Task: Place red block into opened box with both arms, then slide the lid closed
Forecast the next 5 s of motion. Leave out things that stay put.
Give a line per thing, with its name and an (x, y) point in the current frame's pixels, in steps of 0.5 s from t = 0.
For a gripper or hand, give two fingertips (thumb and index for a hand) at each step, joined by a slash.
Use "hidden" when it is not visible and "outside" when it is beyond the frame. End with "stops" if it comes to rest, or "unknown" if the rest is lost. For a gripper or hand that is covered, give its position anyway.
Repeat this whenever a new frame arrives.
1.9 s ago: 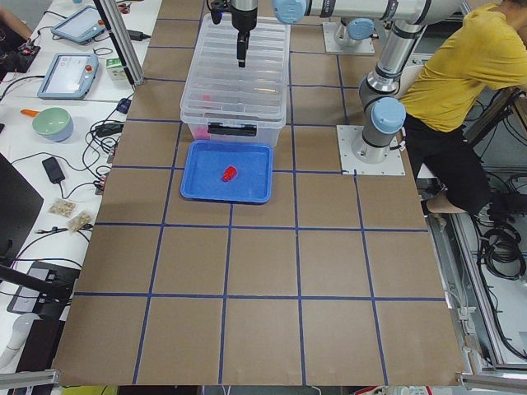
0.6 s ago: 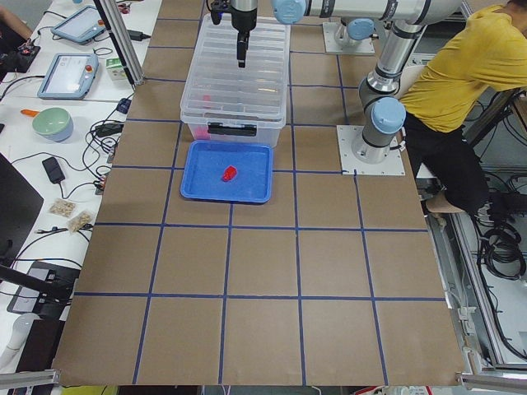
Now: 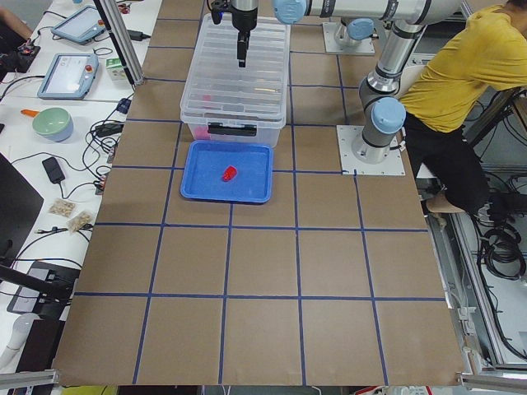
clear ribbed box lid: (239, 67) (239, 67) (239, 66) (239, 64) (239, 60) (240, 56) (240, 52) (240, 48) (240, 44) (241, 40) (241, 38)
green-handled reacher stick: hidden hidden hidden hidden hidden hidden (523, 142) (522, 137) (521, 127) (519, 118) hidden
hand on the left: outside outside outside outside outside outside (525, 134)/(525, 145) (520, 130)/(518, 140) (510, 123)/(506, 132) (499, 116)/(494, 124) outside
robot's left gripper: (242, 67)/(245, 51) (244, 66)/(247, 49) (245, 65)/(248, 49) (246, 66)/(251, 49) (244, 67)/(248, 49) (245, 67)/(249, 48) (247, 70)/(250, 52) (244, 90)/(241, 71) (238, 136)/(231, 116) (227, 171)/(221, 151) (228, 179)/(219, 160)
robot's right gripper: (248, 10)/outside (247, 18)/(249, 7) (247, 20)/(249, 10) (247, 22)/(248, 11) (246, 18)/(246, 8) (245, 16)/(246, 6) (245, 12)/(245, 3) (245, 8)/outside (245, 5)/outside (246, 2)/outside outside

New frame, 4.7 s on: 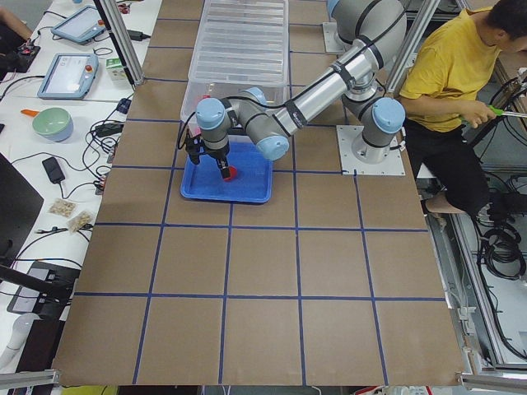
red block: (229, 174) (229, 174) (229, 174) (229, 171) (227, 158) (235, 124) (244, 95) (248, 108) hidden hidden hidden
green-handled reacher stick: (519, 114) hidden hidden (510, 142) (459, 213) (445, 232) (438, 240) (435, 237) (434, 236) (436, 236) (439, 236)
hand on the left: (495, 113)/(488, 121) outside outside (511, 132)/(505, 142) (450, 152)/(443, 161) (438, 165)/(431, 173) (436, 175)/(428, 183) (435, 175)/(427, 183) (435, 173)/(427, 181) (436, 169)/(428, 178) (436, 166)/(429, 175)
hand on the right: outside outside outside (475, 89)/(472, 96) (464, 92)/(460, 98) (467, 102)/(463, 107) (472, 111)/(467, 117) (469, 113)/(464, 119) (469, 107)/(466, 111) (472, 92)/(473, 92) (474, 76)/(480, 73)
robot's left gripper: (226, 176)/(219, 156) (231, 181)/(221, 163) (236, 182)/(226, 166) (233, 180)/(228, 172) (229, 167)/(225, 160) (234, 116)/(232, 108) (245, 102)/(244, 95) (248, 116)/(248, 109) (250, 121)/(250, 114) (248, 125)/(249, 119) (250, 128)/(250, 122)
robot's right gripper: (246, 1)/outside outside outside outside outside outside stops

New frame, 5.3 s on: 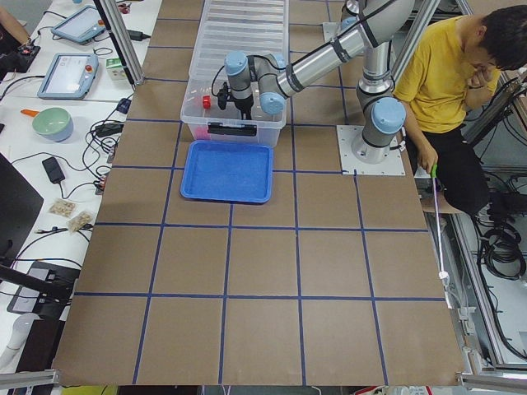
clear ribbed box lid: (241, 38) (241, 38) (241, 38) (241, 38) (241, 38) (241, 38) (241, 38) (241, 41) (240, 48) (240, 54) (239, 59)
hand on the right: (476, 68)/(483, 63) (476, 67)/(483, 62) (475, 66)/(483, 61) (475, 66)/(483, 60) (474, 64)/(482, 58) (475, 63)/(483, 58) (477, 63)/(484, 57) (478, 65)/(485, 60) (475, 74)/(483, 68) (472, 82)/(481, 76) (462, 110)/(467, 109)
robot's left gripper: (249, 129)/(250, 121) (244, 125)/(245, 109) (243, 92)/(245, 76) (248, 63)/(251, 47) (247, 64)/(250, 48) stops
robot's right gripper: outside outside outside outside outside outside outside outside (251, 5)/outside (251, 12)/(251, 2) (251, 17)/(252, 7)

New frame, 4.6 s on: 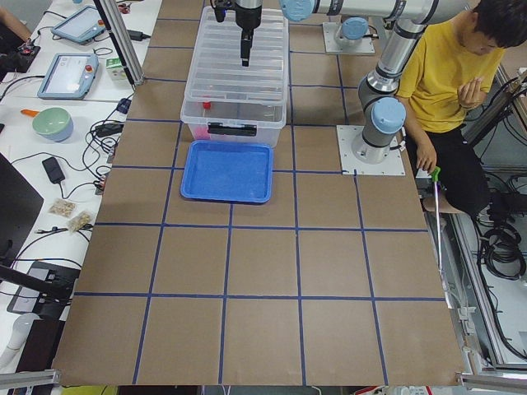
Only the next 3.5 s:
clear ribbed box lid: (240, 55) (239, 59) (239, 64) stops
hand on the right: (472, 83)/(481, 77) (460, 115)/(464, 115) (449, 147)/(448, 153) (443, 162)/(440, 171) stops
robot's right gripper: (251, 13)/(252, 3) (251, 18)/(252, 7) (251, 20)/(251, 9) (251, 20)/(251, 10) (246, 7)/outside outside outside outside

